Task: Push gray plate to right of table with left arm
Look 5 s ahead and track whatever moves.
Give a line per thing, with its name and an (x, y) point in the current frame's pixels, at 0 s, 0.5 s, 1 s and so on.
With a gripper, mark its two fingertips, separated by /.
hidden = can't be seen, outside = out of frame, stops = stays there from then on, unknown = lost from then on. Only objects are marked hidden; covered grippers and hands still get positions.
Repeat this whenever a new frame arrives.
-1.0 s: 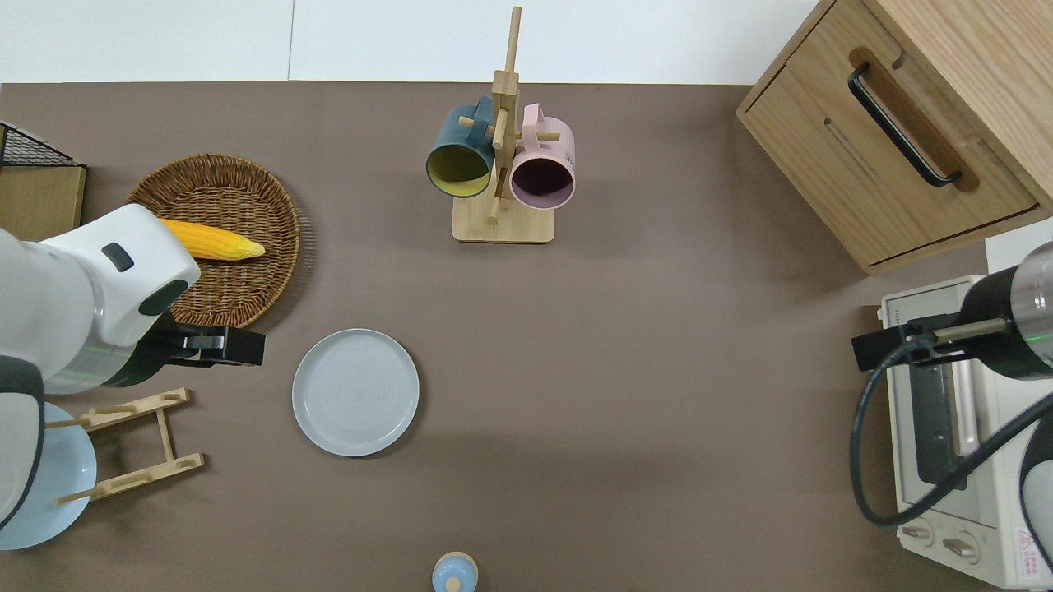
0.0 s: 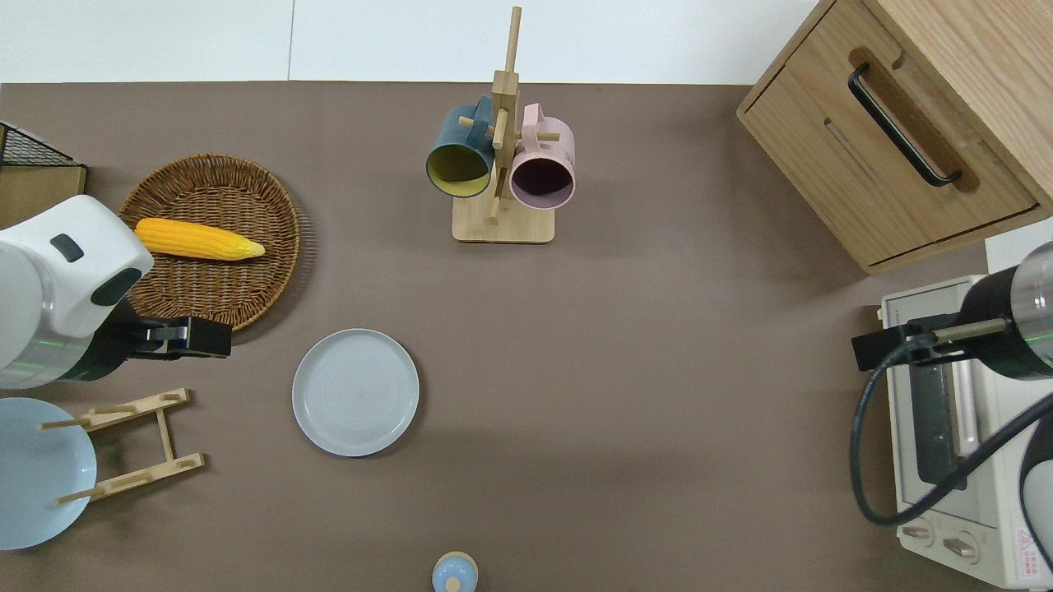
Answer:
gray plate: (355, 391) (355, 391) (355, 391) (355, 391) (374, 397) (453, 417) (524, 431) (580, 431) (629, 427) (645, 424) (645, 424)
robot's left gripper: (222, 348)/(131, 351) (251, 365)/(172, 369) (277, 412)/(213, 411) (315, 423)/(270, 424) (320, 412)/(315, 412) (388, 424)/(386, 424) (467, 443)/(465, 443) (526, 446)/(524, 447) (573, 445)/(571, 446) (600, 440)/(586, 444) (606, 428)/(550, 434)

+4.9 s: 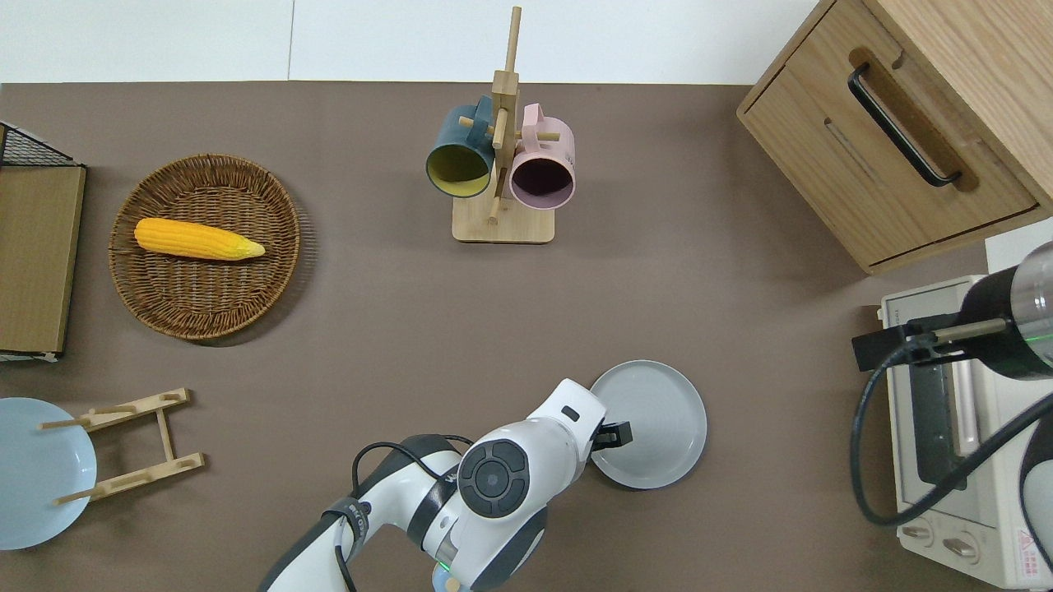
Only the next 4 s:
robot's left gripper: (612, 429)/(557, 437) (564, 404)/(506, 407) (502, 381)/(441, 380) (412, 357)/(347, 356) (348, 322)/(269, 326) (282, 325)/(190, 335) (241, 323)/(147, 338) (213, 318)/(118, 336) (187, 319)/(91, 340)

